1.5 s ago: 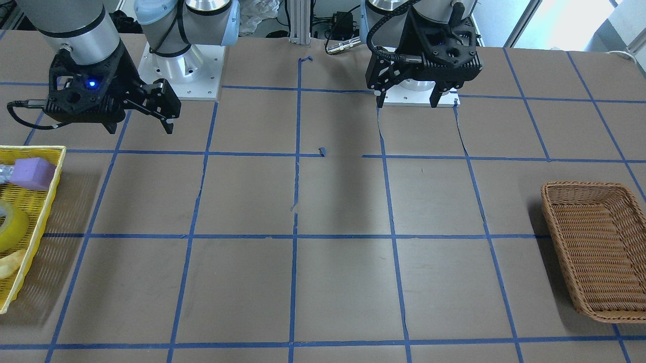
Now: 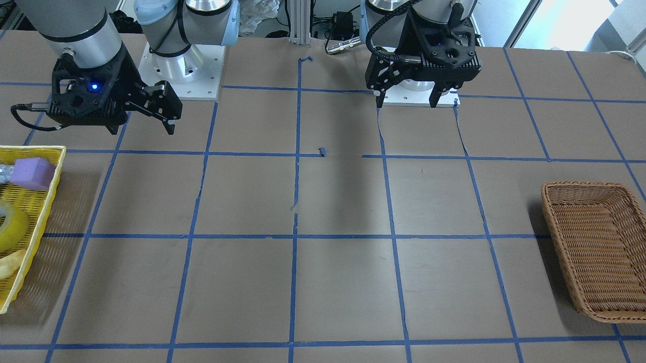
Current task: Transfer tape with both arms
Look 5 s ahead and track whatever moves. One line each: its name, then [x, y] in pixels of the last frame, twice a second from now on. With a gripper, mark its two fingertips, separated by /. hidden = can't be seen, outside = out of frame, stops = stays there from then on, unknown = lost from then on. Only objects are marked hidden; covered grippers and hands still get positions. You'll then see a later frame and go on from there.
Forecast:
yellow tape roll: [4, 225] [4, 225] [4, 225] [4, 225] [4, 225] [4, 225] [4, 225] [4, 225] hidden hidden [126, 212]
robot's right gripper: [171, 131]/[119, 131] [171, 118]/[118, 119] [171, 117]/[118, 119] [117, 142]/[66, 138] [27, 186]/outside outside [11, 232]/outside [16, 234]/outside [5, 230]/outside outside [75, 219]/[66, 214]

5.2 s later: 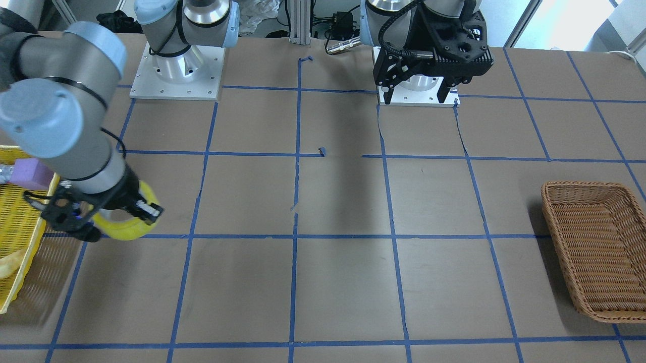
yellow tape roll: [126, 212] [199, 204] [273, 196] [296, 194] [296, 195] [296, 195] [296, 195] [296, 195] [297, 198] [329, 202] [445, 197]
robot's left gripper: [439, 101]/[390, 102] [443, 100]/[394, 101] [445, 101]/[397, 103] [453, 111]/[406, 114] [427, 121]/[389, 133] [385, 144]/[357, 160] [339, 166]/[315, 186] [315, 179]/[292, 197] [310, 182]/[294, 194] [328, 195]/[321, 199] [452, 195]/[443, 196]
robot's right gripper: [148, 220]/[139, 215] [267, 215]/[260, 210] [313, 201]/[306, 197] [314, 202]/[306, 197] [330, 205]/[302, 186] [287, 219]/[251, 203] [226, 191]/[183, 181] [211, 175]/[165, 169] [213, 159]/[165, 156] [205, 134]/[154, 136] [188, 131]/[137, 134]

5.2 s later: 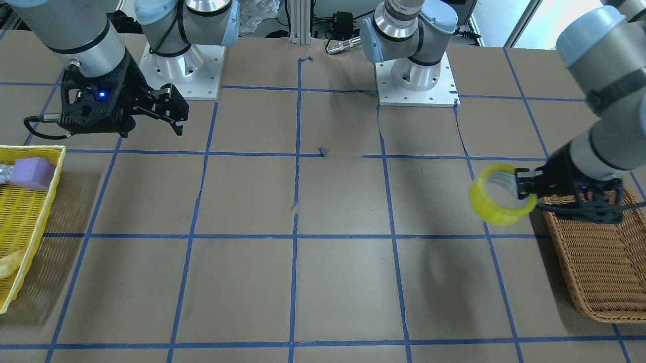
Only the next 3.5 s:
yellow tape roll: [502, 195] [600, 222] [610, 240] [609, 246] [608, 251] stops
robot's left gripper: [531, 200]/[520, 199] [631, 234]/[621, 230] [637, 253]/[627, 249] [636, 239]/[605, 226] [579, 170]/[540, 164] [471, 107]/[430, 112] [436, 113]/[393, 115] [436, 131]/[387, 128]

